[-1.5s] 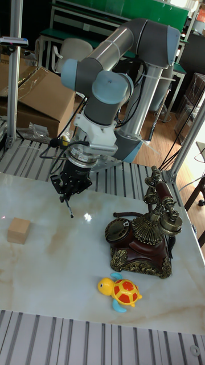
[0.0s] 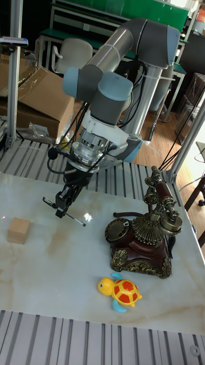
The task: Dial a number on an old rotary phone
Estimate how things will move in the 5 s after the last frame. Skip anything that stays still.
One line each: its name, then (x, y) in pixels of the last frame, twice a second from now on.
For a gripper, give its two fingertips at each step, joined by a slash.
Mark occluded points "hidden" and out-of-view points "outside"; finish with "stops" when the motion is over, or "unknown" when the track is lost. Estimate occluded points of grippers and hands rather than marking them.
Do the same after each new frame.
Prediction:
black and clear pen: (64, 212) (60, 213) (55, 214) (52, 216) (51, 217) (51, 219) (48, 224) (45, 229) (42, 233) (40, 232) (39, 231)
black two-finger gripper: (59, 216)/(62, 214) (55, 217)/(58, 215) (51, 219)/(54, 216) (48, 220)/(51, 217) (47, 222)/(50, 219) (46, 224)/(49, 221) (43, 229)/(46, 225) (40, 234)/(43, 231) (38, 238)/(40, 235) (36, 237)/(38, 234) (34, 236)/(37, 233)

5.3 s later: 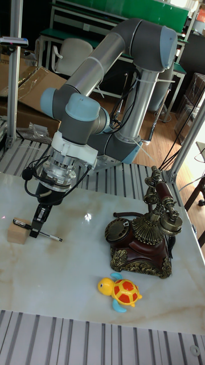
black and clear pen: (37, 230) (37, 231) (37, 233) (36, 237) stops
black two-finger gripper: (33, 236)/(36, 232) (33, 236)/(36, 233) (33, 237)/(37, 231) (33, 238)/(38, 228) (33, 237)/(39, 227) (34, 236)/(39, 226) (40, 233)/(48, 224) (48, 229)/(58, 221) (52, 227)/(64, 218) (51, 225)/(64, 217) (49, 223)/(63, 215)

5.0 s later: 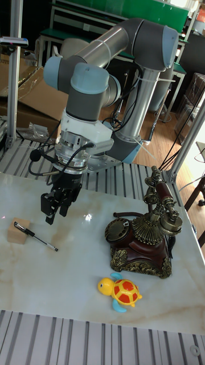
black two-finger gripper: (49, 223)/(63, 215) (45, 223)/(58, 213) (41, 224)/(54, 214) (38, 226)/(49, 215) (35, 227)/(47, 216) (35, 229)/(46, 218) (35, 230)/(46, 219) (34, 233)/(44, 222) (32, 237)/(42, 225) stops

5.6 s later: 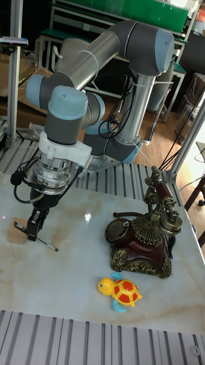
black and clear pen: (36, 237) (36, 237) (36, 237) (36, 237) (37, 236) (37, 235) (40, 232) (46, 226) (52, 219) (59, 214) (68, 212)
black two-finger gripper: (32, 239)/(39, 228) (32, 241)/(39, 230) (31, 242)/(38, 231) (31, 243)/(38, 232) (32, 242)/(37, 233) (34, 241)/(37, 235) (37, 238)/(39, 233) (43, 232)/(45, 227) (49, 225)/(52, 221) (56, 221)/(59, 216) (65, 219)/(68, 215)

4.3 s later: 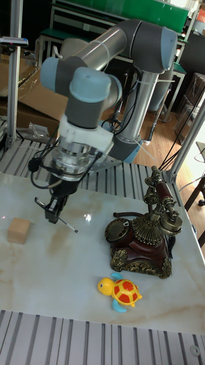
black and clear pen: (56, 215) (65, 213) (74, 211) (81, 210) (89, 209) (96, 209) (104, 209) (105, 210) stops
black two-finger gripper: (53, 222)/(55, 217) (62, 220)/(64, 215) (70, 218)/(73, 214) (78, 216)/(80, 212) (85, 215)/(88, 210) (92, 215)/(95, 211) (100, 215)/(102, 211) (101, 216)/(104, 212) (102, 218)/(104, 213) (102, 217)/(104, 212) (103, 216)/(105, 212)

